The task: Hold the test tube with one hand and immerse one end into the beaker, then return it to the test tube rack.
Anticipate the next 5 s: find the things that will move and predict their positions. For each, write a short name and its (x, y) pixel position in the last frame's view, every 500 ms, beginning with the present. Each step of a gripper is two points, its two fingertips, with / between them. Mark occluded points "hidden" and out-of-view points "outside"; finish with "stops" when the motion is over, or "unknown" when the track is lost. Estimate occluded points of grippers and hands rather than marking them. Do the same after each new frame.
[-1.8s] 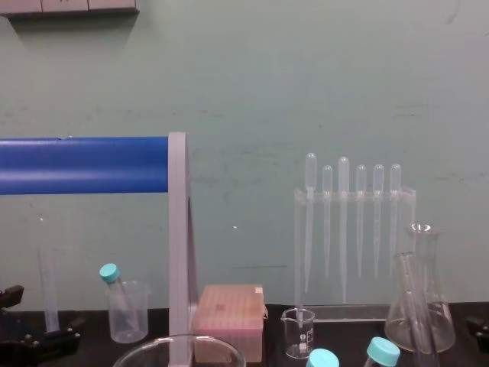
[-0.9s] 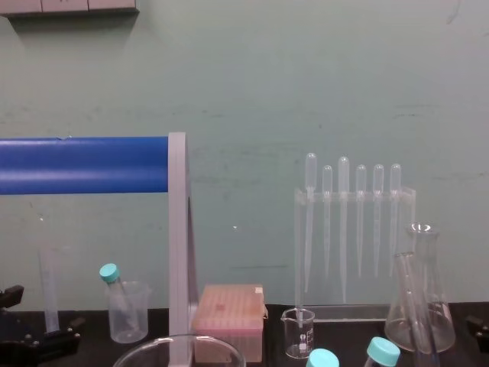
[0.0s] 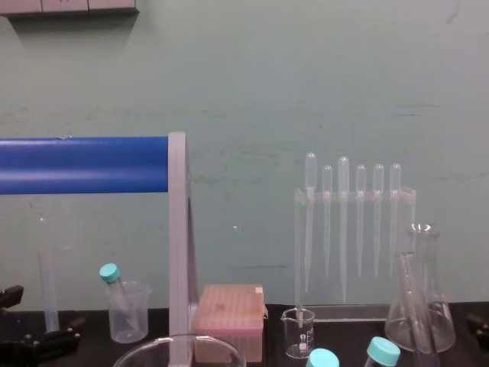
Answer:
right gripper: (483, 338)/(469, 320) (466, 201)/(483, 209) (439, 175)/(468, 164) (406, 252)/(424, 226) (381, 280)/(404, 253) (381, 295)/(405, 268) (377, 300)/(403, 272) (377, 300)/(403, 272) (378, 295)/(395, 275) (386, 289)/(393, 279) (386, 289)/(393, 279)

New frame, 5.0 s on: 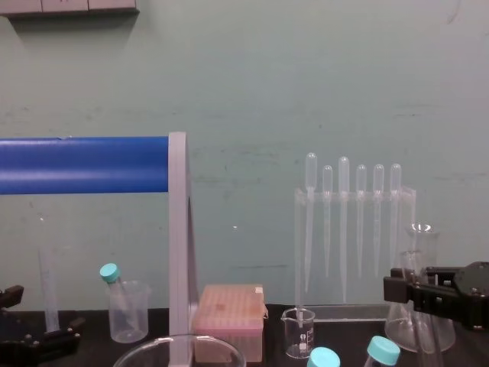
glass test tube: (427, 342) (429, 294) (415, 233) (410, 244) (409, 249) (409, 248) (409, 248) (409, 248) (343, 200) (264, 173) (210, 197)
right gripper: (386, 289)/(393, 279) (390, 230)/(398, 223) (387, 160)/(397, 156) (382, 171)/(392, 168) (381, 176)/(391, 173) (381, 175)/(391, 172) (380, 174)/(390, 171) (380, 174)/(390, 171) (320, 122)/(329, 119) (240, 83)/(247, 81) (179, 101)/(185, 98)

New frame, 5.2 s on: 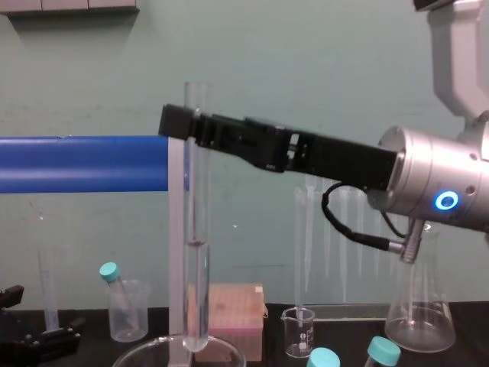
glass test tube: (196, 216) (180, 259) (180, 288) (183, 315) (185, 325) stops
right gripper: (163, 121)/(169, 118) (142, 168)/(148, 164) (138, 204)/(143, 198) (138, 236)/(143, 228) (139, 250)/(143, 242) stops

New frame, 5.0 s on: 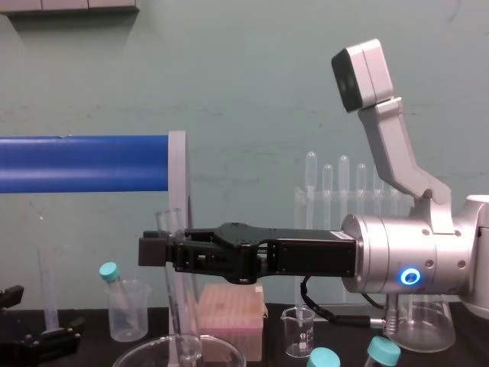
glass test tube: (186, 327) (186, 327) (186, 327) (186, 327) (186, 327) (186, 327) (186, 327) (186, 327) (186, 327) (207, 248) (228, 169)
right gripper: (141, 252)/(145, 244) (141, 252)/(145, 244) (141, 252)/(145, 244) (141, 252)/(145, 244) (141, 252)/(145, 244) (141, 252)/(145, 244) (141, 252)/(145, 244) (141, 252)/(145, 244) (141, 252)/(145, 244) (170, 166)/(175, 162) (199, 81)/(204, 80)

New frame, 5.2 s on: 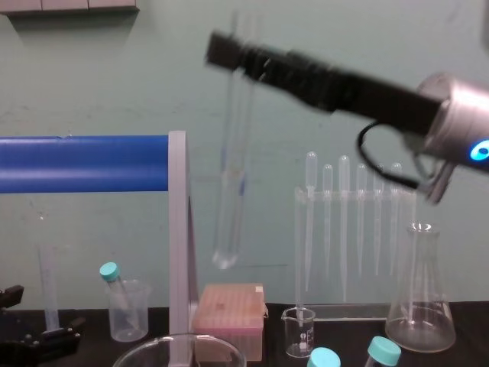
glass test tube: (236, 138) (352, 124) (465, 165) (454, 208) (443, 251) (434, 285) (428, 304) (422, 323) (420, 330) (422, 334) (424, 343)
right gripper: (210, 47)/(216, 47) (330, 31)/(337, 32) (438, 68)/(445, 69) (422, 120)/(429, 119) (406, 172)/(414, 169) (394, 213)/(401, 209) (387, 239)/(393, 234) (381, 264)/(385, 258) (378, 274)/(382, 267) (376, 274)/(382, 265) (374, 277)/(385, 261)

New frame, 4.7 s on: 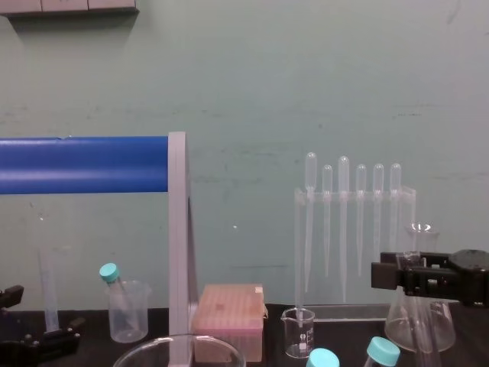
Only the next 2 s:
right gripper: (374, 275)/(382, 263) (374, 278)/(387, 260) (409, 144)/(440, 130) (405, 206)/(435, 193) (400, 268)/(430, 256)

